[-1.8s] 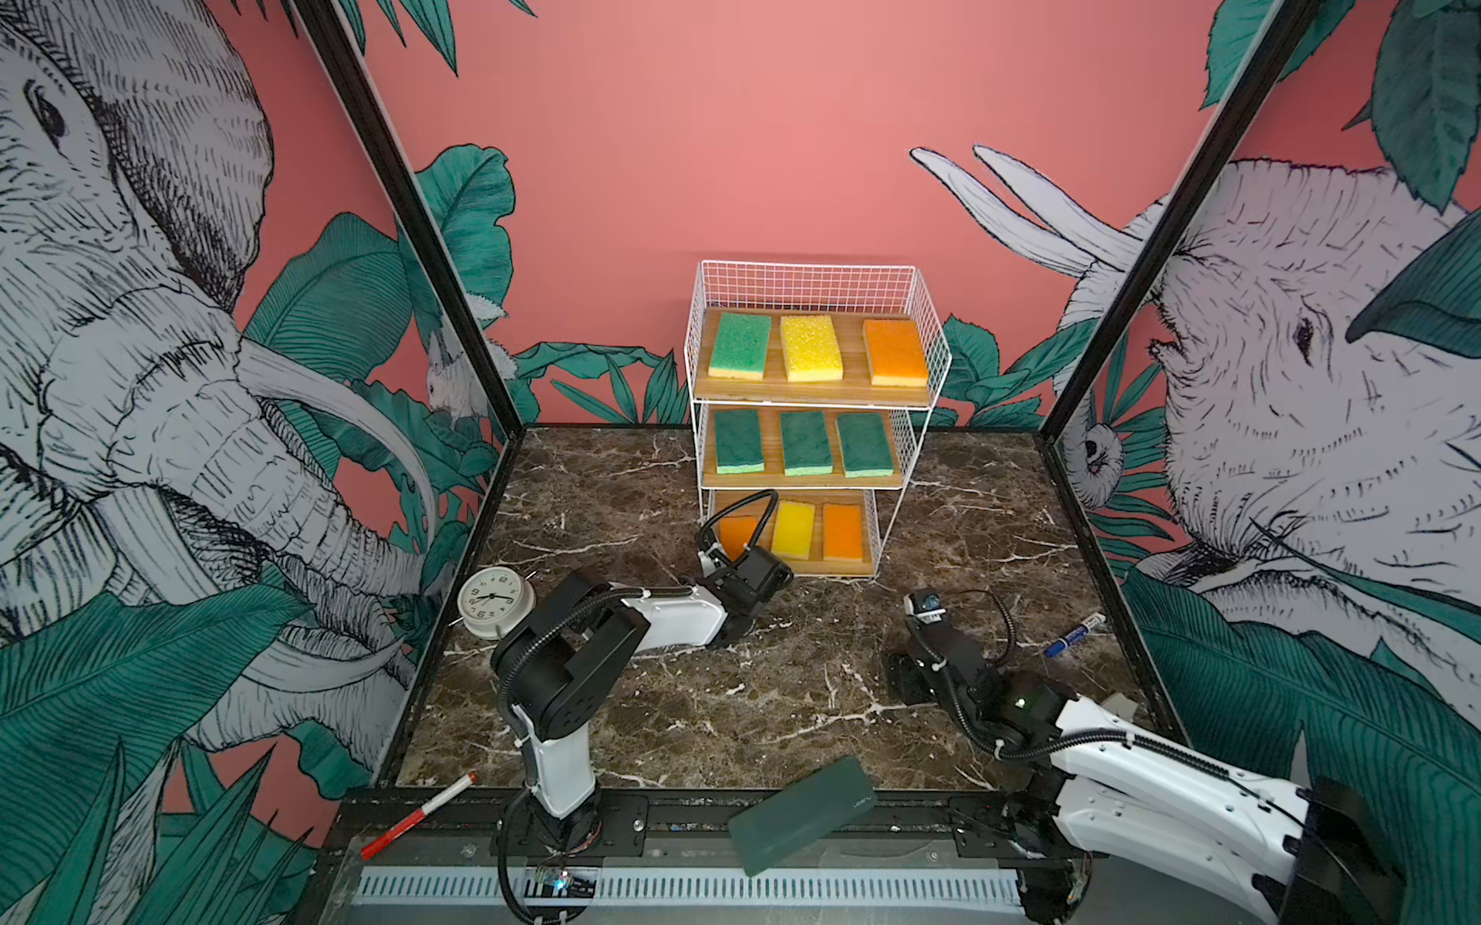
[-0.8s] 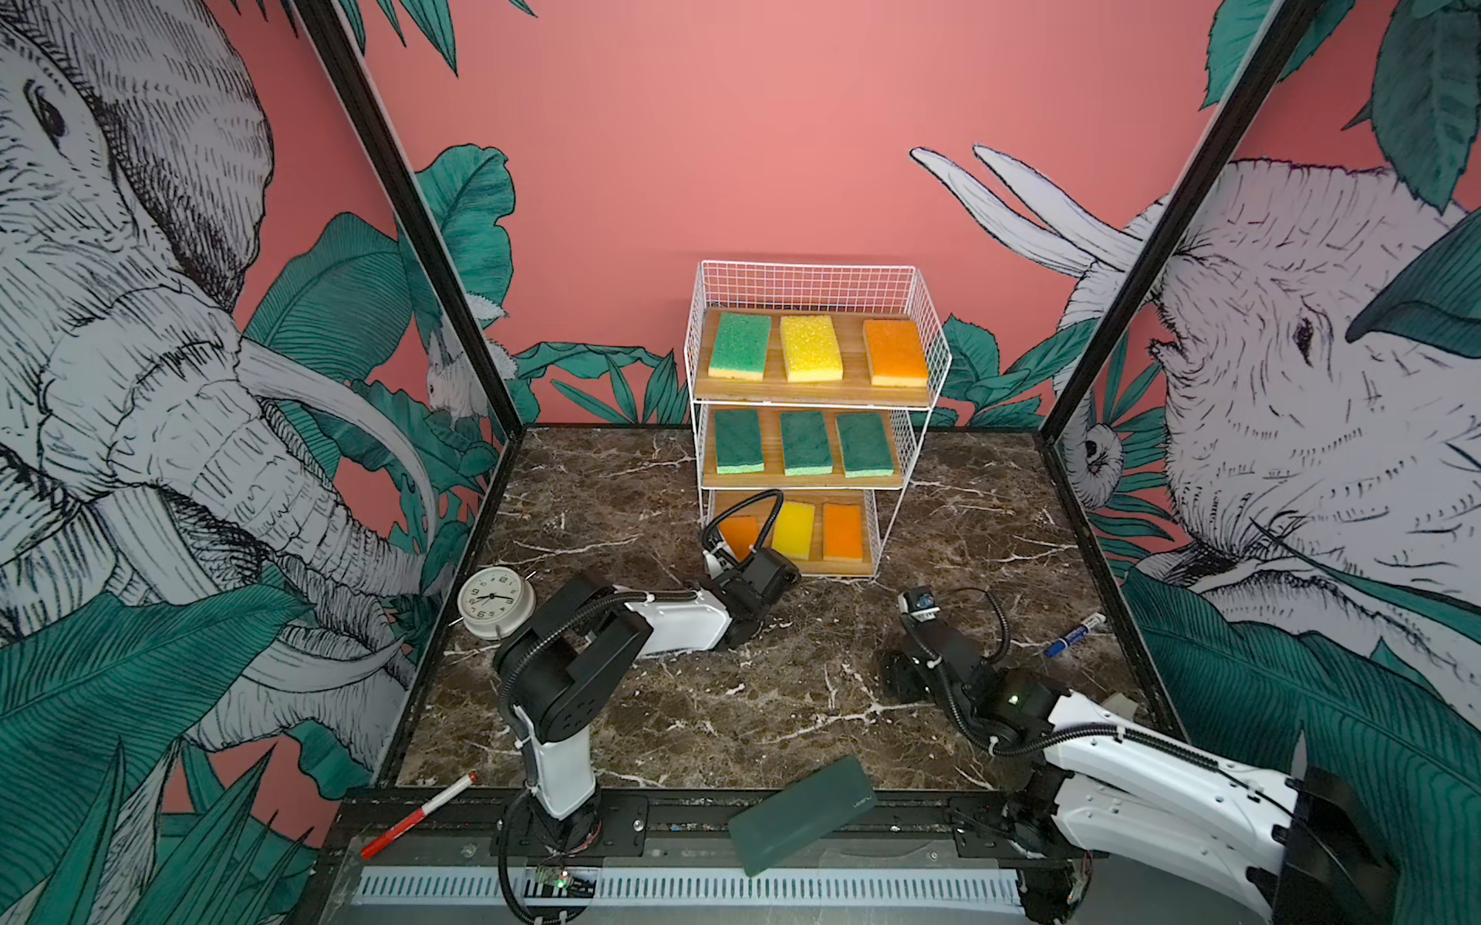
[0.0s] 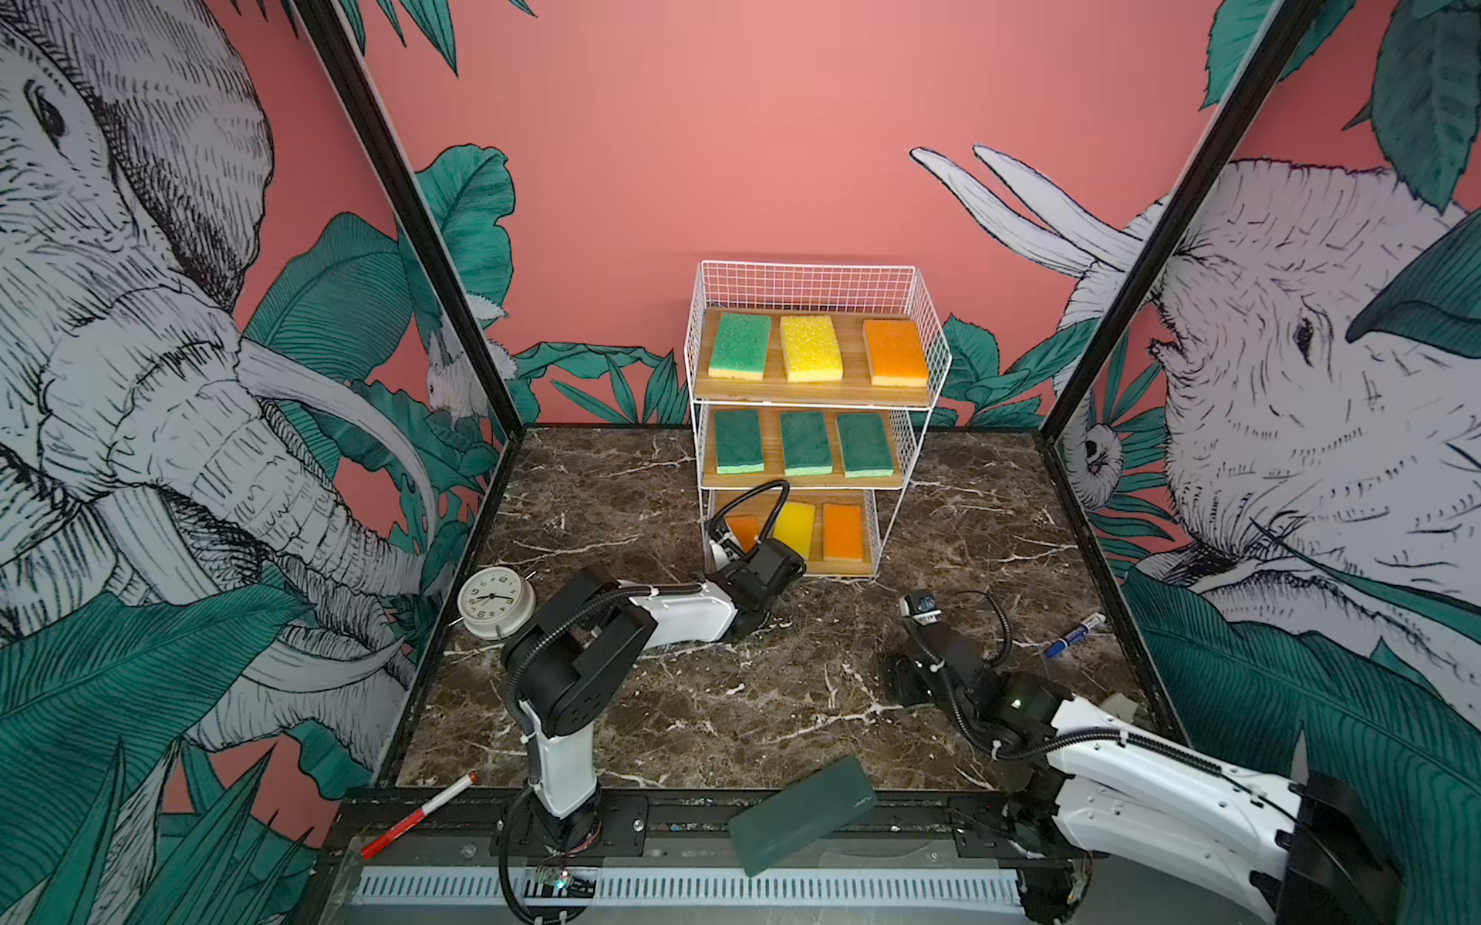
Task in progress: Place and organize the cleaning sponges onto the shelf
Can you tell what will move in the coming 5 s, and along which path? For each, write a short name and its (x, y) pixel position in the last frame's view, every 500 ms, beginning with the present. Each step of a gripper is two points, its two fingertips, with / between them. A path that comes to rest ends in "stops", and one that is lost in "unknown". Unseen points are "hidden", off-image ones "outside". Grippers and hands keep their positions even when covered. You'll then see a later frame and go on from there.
left gripper: (761, 550)/(780, 557) (763, 552)/(782, 559) (759, 554)/(777, 561) (757, 555)/(775, 562) (758, 553)/(777, 560) (759, 553)/(778, 560) (759, 553)/(778, 560) (762, 551)/(781, 558) (757, 575)/(779, 591) (679, 597)/(702, 616) (623, 601)/(647, 618)
right gripper: (891, 689)/(891, 657) (893, 689)/(893, 657) (892, 691)/(892, 658) (890, 691)/(890, 659) (888, 691)/(888, 659) (885, 691)/(886, 659) (884, 691)/(886, 659) (882, 691)/(885, 659) (863, 684)/(869, 653) (806, 654)/(816, 628) (759, 619)/(772, 599)

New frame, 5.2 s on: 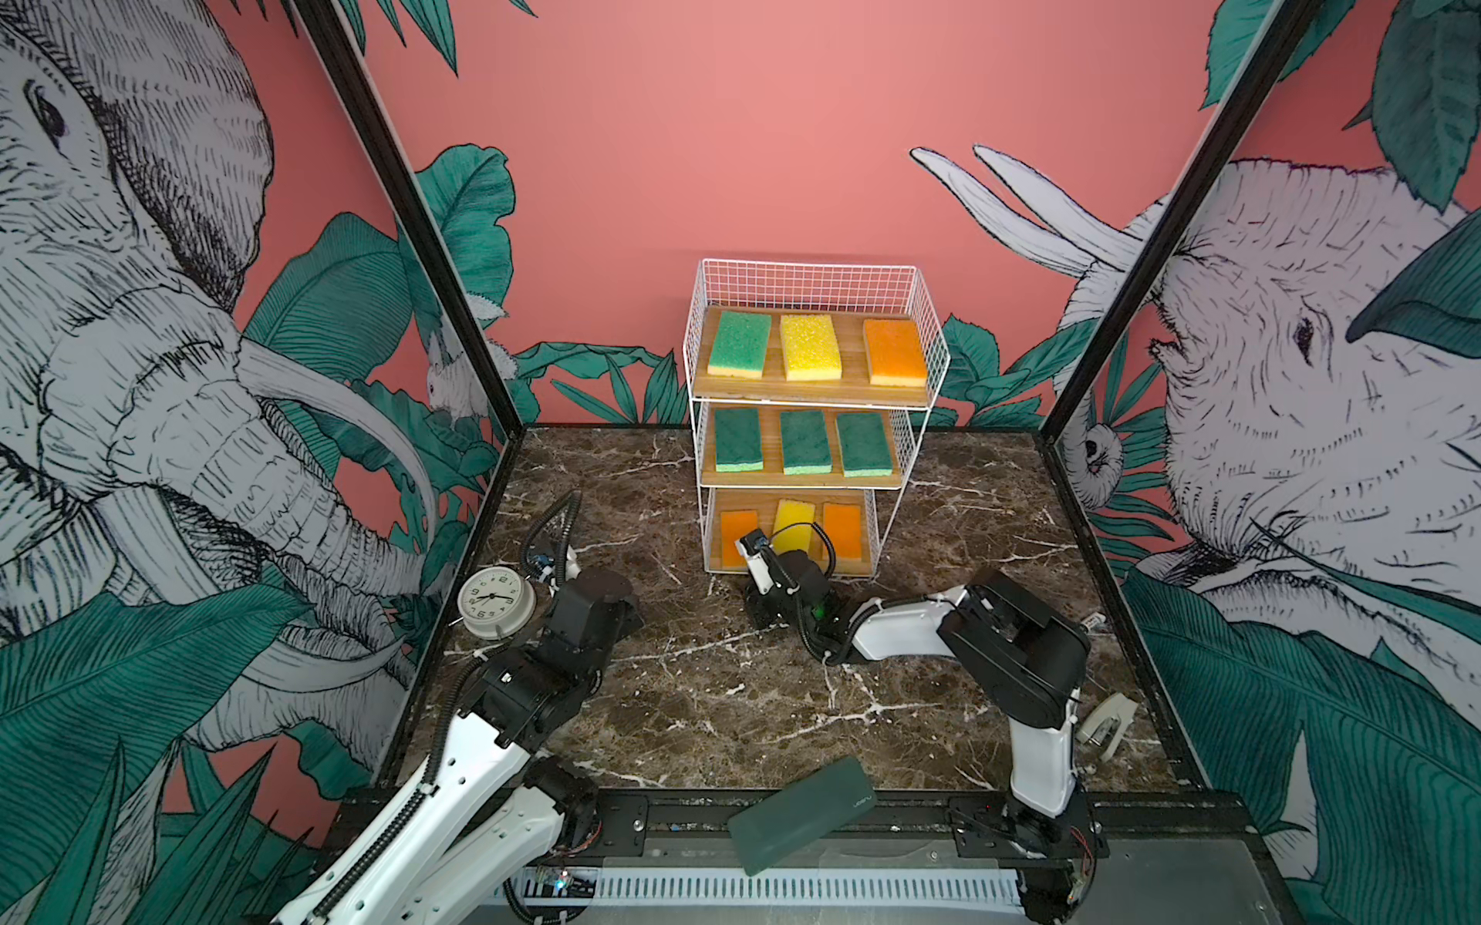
left gripper: (613, 601)/(639, 617) (602, 577)/(627, 599) (601, 573)/(628, 597) (598, 573)/(626, 597) (594, 573)/(622, 598) (591, 574)/(619, 600) stops
right gripper: (747, 608)/(761, 590) (735, 591)/(749, 575) (729, 584)/(744, 569) (724, 577)/(740, 564) (722, 572)/(738, 561) (723, 572)/(739, 560) (728, 577)/(744, 564) (757, 589)/(771, 575) (772, 568)/(790, 559) stops

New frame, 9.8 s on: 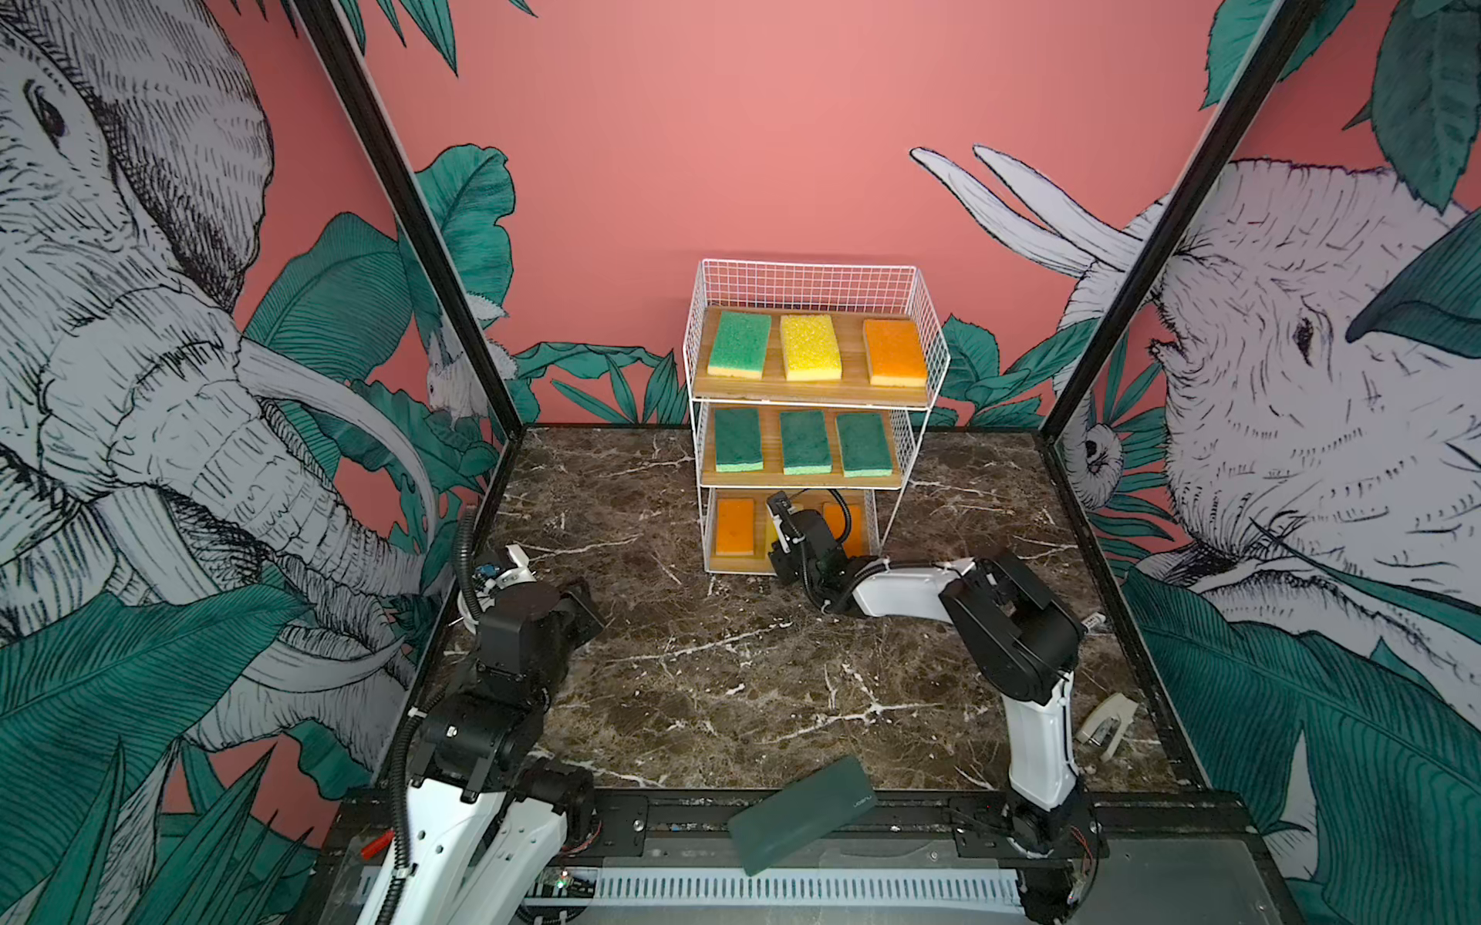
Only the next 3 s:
left gripper: (574, 590)/(602, 622) (584, 583)/(611, 610) (595, 576)/(620, 599) (581, 553)/(591, 578) (597, 550)/(601, 576) (619, 554)/(621, 579) (627, 567)/(629, 592)
right gripper: (773, 560)/(796, 550) (793, 568)/(811, 554) (812, 576)/(826, 557) (911, 605)/(915, 579) (947, 602)/(949, 575) (966, 592)/(966, 566) (956, 587)/(956, 562)

